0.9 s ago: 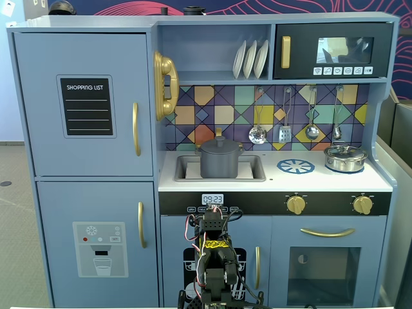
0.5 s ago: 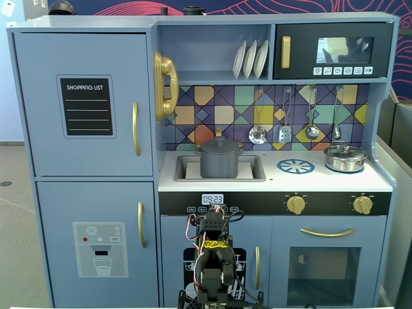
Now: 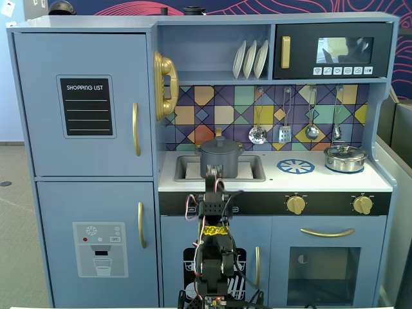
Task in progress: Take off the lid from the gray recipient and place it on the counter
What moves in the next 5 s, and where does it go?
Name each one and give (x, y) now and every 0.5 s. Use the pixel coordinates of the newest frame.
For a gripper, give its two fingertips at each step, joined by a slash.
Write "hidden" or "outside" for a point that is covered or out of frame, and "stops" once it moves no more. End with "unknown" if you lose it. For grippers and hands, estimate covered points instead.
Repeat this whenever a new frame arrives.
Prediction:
gray pot lid: (220, 145) (220, 145) (220, 145) (220, 145) (220, 145) (220, 145) (220, 145) (223, 139) (254, 140) (286, 160) (292, 173)
black robot gripper: (211, 196)/(217, 196) (207, 166)/(219, 166) (208, 147)/(224, 147) (211, 143)/(229, 144) (213, 143)/(230, 144) (214, 141)/(229, 141) (215, 139)/(226, 140) (219, 134)/(228, 134) (249, 134)/(258, 136) (281, 154)/(289, 157) (288, 165)/(296, 169)

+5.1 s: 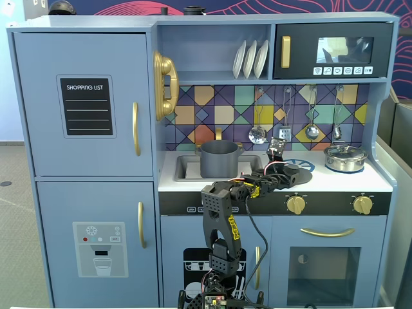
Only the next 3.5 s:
black robot gripper: (288, 167)/(297, 171) (287, 167)/(300, 174) (267, 165)/(280, 171) (247, 163)/(260, 168) (227, 161)/(239, 165) (213, 214)/(219, 214) (211, 227)/(215, 227) (213, 226)/(217, 226)

